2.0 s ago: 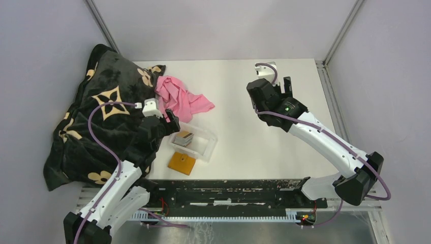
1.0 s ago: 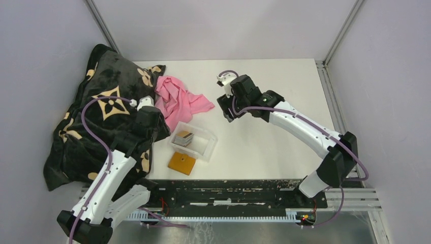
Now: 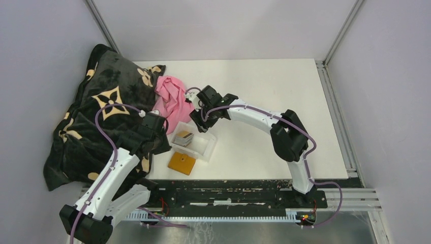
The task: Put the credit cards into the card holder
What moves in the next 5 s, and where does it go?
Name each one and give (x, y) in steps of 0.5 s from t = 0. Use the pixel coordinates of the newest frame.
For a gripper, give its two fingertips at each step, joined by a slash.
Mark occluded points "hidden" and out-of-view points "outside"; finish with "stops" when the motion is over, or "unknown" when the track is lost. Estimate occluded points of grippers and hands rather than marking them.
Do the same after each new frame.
clear plastic tray: (193, 142) (193, 138) (202, 127) (226, 110) (236, 98) (234, 102) stops
gold credit card: (184, 135) (185, 131) (196, 119) (221, 100) (233, 89) (231, 92) stops
stack of grey cards: (182, 140) (183, 135) (194, 122) (219, 103) (229, 92) (228, 96) (228, 96) hidden (228, 96) stops
robot's left gripper: (167, 148)/(169, 148) (168, 152)/(170, 151) (169, 152)/(170, 152) (171, 151)/(173, 151) (173, 150)/(175, 150) (175, 148)/(176, 148) (175, 147)/(177, 147) (174, 156)/(175, 156) (176, 162)/(177, 162) (181, 169)/(181, 168) (185, 178)/(185, 177)
robot's right gripper: (199, 131)/(205, 124) (201, 132)/(203, 129) (209, 123)/(210, 122) (235, 105)/(237, 104) (246, 94)/(248, 93) (242, 95)/(247, 92) (228, 92)/(236, 87) (203, 134)/(210, 126) (192, 152)/(199, 144) (190, 158)/(197, 152) (190, 162)/(196, 157)

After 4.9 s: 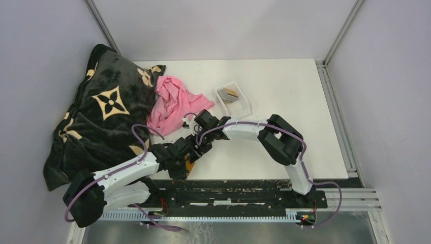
orange leather card holder: (182, 163) (182, 162) (183, 161) (188, 158) (199, 150) (214, 137) (221, 137) (224, 136) (224, 136) (225, 138) (226, 139)
robot's left gripper: (184, 177)/(185, 177) (184, 176)/(184, 175) (183, 175)/(184, 175) (185, 172)/(186, 171) (190, 155)/(192, 154) (204, 138)/(208, 138) (211, 137)/(215, 137) (214, 137)/(218, 137) (215, 137)/(218, 137) (215, 140)/(218, 139) (216, 140)/(219, 140)
robot's right gripper: (191, 162)/(197, 157) (187, 161)/(192, 157) (192, 158)/(192, 158) (195, 154)/(195, 154) (209, 145)/(209, 145) (224, 135)/(224, 135) (230, 137)/(230, 137) (235, 139)/(240, 137) (223, 129)/(230, 126) (223, 135)/(230, 131) (224, 136)/(230, 132)

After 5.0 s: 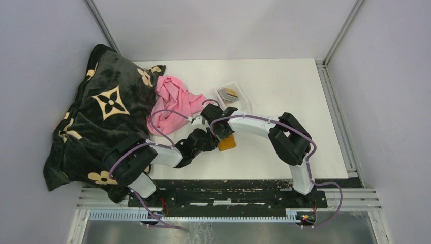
orange leather card holder: (226, 140) (230, 139) (234, 139) (236, 140) (236, 140) (237, 140) (239, 138) (241, 135) (242, 132) (243, 130) (245, 128)
robot's left gripper: (216, 141)/(219, 140) (219, 140)/(222, 139) (220, 139)/(225, 138) (223, 140)/(228, 140) (226, 142)/(230, 142) (228, 142)/(233, 142) (229, 142)/(233, 142) (230, 143)/(233, 142) (232, 138)/(239, 137) (232, 130)/(240, 129) (235, 126)/(239, 125)
robot's right gripper: (224, 136)/(230, 132) (230, 135)/(233, 134) (232, 135)/(238, 131) (235, 137)/(242, 133) (237, 139)/(244, 135) (238, 141)/(246, 137) (239, 140)/(247, 137) (241, 135)/(247, 132) (243, 132)/(247, 131) stops

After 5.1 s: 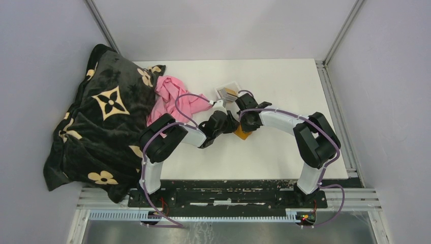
robot's left gripper: (235, 126)/(238, 126) (236, 133)/(237, 133) (236, 137)/(237, 137) (237, 137)/(238, 137) (238, 137)/(239, 137) (238, 138)/(239, 137) (238, 138)/(239, 138) (239, 138)/(240, 138) (239, 138)/(240, 138) (235, 138)/(239, 137) (219, 139)/(226, 139)
robot's right gripper: (245, 131)/(247, 131) (250, 131)/(251, 131) (249, 132)/(257, 130) (245, 129)/(253, 127) (247, 134)/(256, 132) (248, 134)/(255, 132) (250, 132)/(253, 131) (252, 130)/(253, 130) (257, 128)/(258, 128) (262, 127)/(265, 128) (265, 126)/(269, 128)

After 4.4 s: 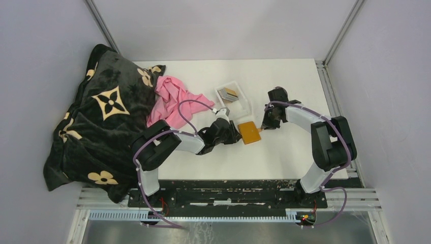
robot's left gripper: (236, 138)/(240, 137) (221, 139)/(228, 138) (205, 140)/(214, 139) (205, 127)/(223, 123) (209, 112)/(224, 107) (197, 108)/(209, 101) (204, 110)/(214, 103) (207, 111)/(218, 104) stops
robot's right gripper: (262, 127)/(265, 128) (265, 127)/(269, 128) (264, 121)/(270, 123) (260, 96)/(269, 97) (242, 74)/(250, 74) (222, 82)/(230, 80) (222, 91)/(230, 89) (224, 93)/(231, 93) (223, 93)/(228, 93) (222, 93)/(226, 93) (220, 92)/(223, 92)

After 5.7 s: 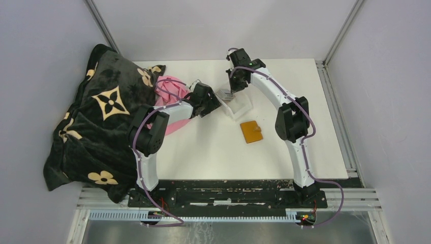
gold credit card: (232, 92) (237, 93) (239, 105) (235, 126) (233, 132) (229, 132) (229, 132) (231, 123) (233, 115) (236, 112) (236, 111)
robot's left gripper: (210, 111)/(221, 105) (207, 109)/(218, 103) (205, 108)/(218, 102) (221, 114)/(229, 114) (224, 123)/(228, 125) (227, 128)/(230, 129) (229, 128)/(229, 128) (230, 119)/(230, 119) (232, 111)/(232, 111) (234, 109)/(234, 109) (235, 110)/(235, 109)
robot's right gripper: (232, 92)/(232, 92) (239, 89)/(239, 89) (243, 97)/(243, 97) (240, 126)/(240, 126) (239, 127)/(239, 127) (236, 126)/(236, 126) (236, 123)/(236, 123) (239, 115)/(243, 115) (239, 113)/(243, 115) (238, 113)/(241, 114) (239, 112)/(239, 112)

